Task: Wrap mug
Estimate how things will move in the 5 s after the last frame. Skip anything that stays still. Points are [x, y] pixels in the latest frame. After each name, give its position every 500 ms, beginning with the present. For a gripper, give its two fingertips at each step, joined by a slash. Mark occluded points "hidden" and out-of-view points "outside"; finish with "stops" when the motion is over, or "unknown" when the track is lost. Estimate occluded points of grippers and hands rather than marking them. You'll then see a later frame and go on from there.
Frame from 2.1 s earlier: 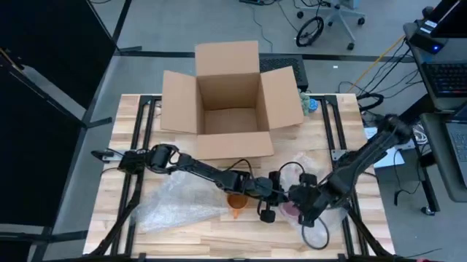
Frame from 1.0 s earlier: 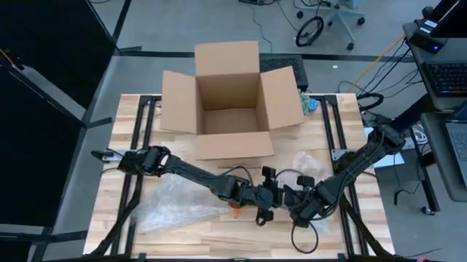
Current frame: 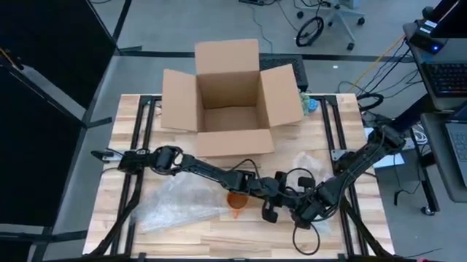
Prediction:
pink mug: [294, 206] [295, 206] [295, 206] [296, 206] [296, 206] [297, 206] [298, 207] [299, 208] [301, 208] stops
bubble wrap sheet: [307, 195] [309, 197] [310, 197] [314, 200] [309, 197] [310, 201] [311, 205] [312, 208] stops
right gripper: [290, 204]/[289, 207] [294, 200]/[291, 209] [295, 199]/[291, 210] [294, 194]/[290, 206] [293, 203]/[290, 207] [294, 203]/[292, 207] [295, 203]/[293, 207] stops

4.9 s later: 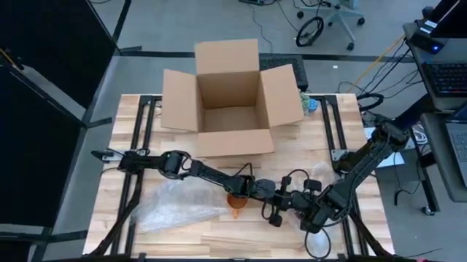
right gripper: [297, 205]/[295, 209] [298, 204]/[295, 210] [299, 202]/[295, 211] [305, 202]/[301, 212] [316, 206]/[312, 216] [320, 213]/[315, 222] [306, 209]/[302, 218] [300, 208]/[297, 215] [297, 208]/[295, 213] stops

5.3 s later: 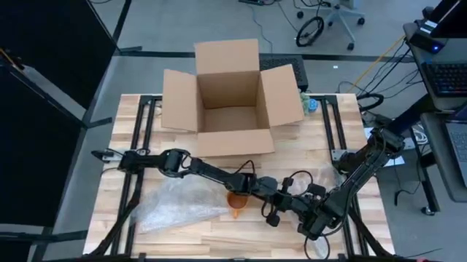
right gripper: [296, 207]/[293, 211] [297, 207]/[295, 211] [299, 205]/[296, 211] [301, 204]/[298, 210] [303, 206]/[300, 211] [303, 208]/[300, 211] [305, 207]/[302, 213] [309, 206]/[306, 215] [312, 205]/[309, 217] [320, 228]/[316, 243] [308, 216]/[306, 224]

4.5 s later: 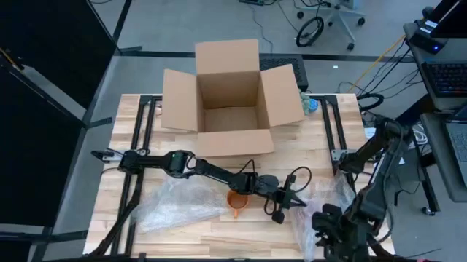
left gripper: [307, 204]/[306, 206] [307, 204]/[306, 206] [306, 203]/[303, 209] [305, 205]/[300, 214] [305, 207]/[301, 215] [304, 207]/[302, 211] stops
right gripper: [320, 228]/[316, 243] [308, 216]/[306, 224] [303, 211]/[300, 215] [302, 210]/[300, 215] [303, 211]/[300, 215] [302, 211]/[300, 215] [304, 209]/[301, 215] [311, 207]/[307, 220] [309, 209]/[305, 221] [303, 207]/[300, 214] [304, 204]/[301, 210]

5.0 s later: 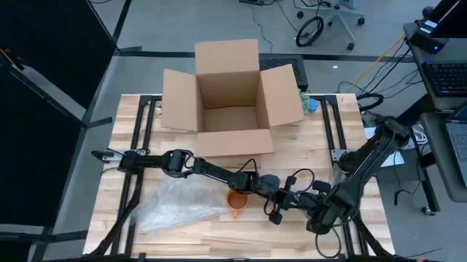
pink mug: [310, 210] [311, 210] [312, 210] [311, 210] hidden [311, 211] [311, 212] [307, 214] [298, 216] stops
bubble wrap sheet: [321, 209] [322, 209] [322, 209] [322, 208] [318, 206] [321, 208] [322, 210] [321, 215] [320, 223] [322, 230] [324, 236]
left gripper: [304, 207]/[303, 209] [304, 207]/[304, 209] [304, 207]/[304, 209] [304, 207]/[304, 209] [304, 207]/[304, 209] [304, 207]/[304, 210] [304, 207]/[303, 210] [301, 206]/[299, 209] [294, 203]/[292, 206] stops
right gripper: [304, 204]/[301, 210] [318, 196]/[315, 203] [322, 201]/[319, 208] [306, 205]/[304, 210] [300, 205]/[298, 208] [310, 199]/[310, 203] [312, 202]/[314, 206] [310, 209]/[312, 212] [307, 211]/[309, 214] [308, 216]/[309, 219] [309, 221]/[309, 225]

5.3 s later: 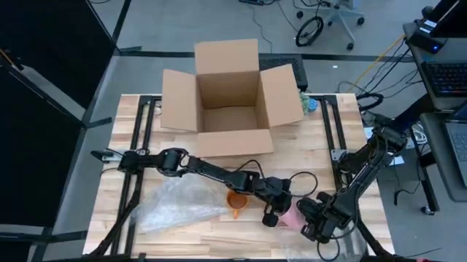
pink mug: [294, 215] [286, 209] [283, 205] [284, 203] [283, 202] [283, 202] [284, 202] [283, 202] stops
bubble wrap sheet: [320, 234] [309, 227] [303, 224] [300, 223] [298, 222] [294, 221] [291, 219] [286, 215] [281, 211] [279, 208] [278, 207]
left gripper: [290, 207]/[288, 210] [285, 203]/[282, 206] [283, 202]/[280, 205] [283, 202]/[281, 205] [283, 202]/[281, 205] [283, 202]/[280, 205] [283, 200]/[281, 203] [283, 200]/[281, 203] [282, 201]/[280, 204] [283, 198]/[280, 203] [283, 191]/[280, 202]
right gripper: [303, 217]/[301, 221] [291, 206]/[289, 210] [289, 200]/[287, 203] [293, 196]/[292, 200] [303, 211]/[302, 219] [297, 220]/[298, 232] [299, 227]/[297, 239] [293, 217]/[290, 225] [283, 202]/[280, 206] [280, 198]/[278, 201] [280, 198]/[278, 200]

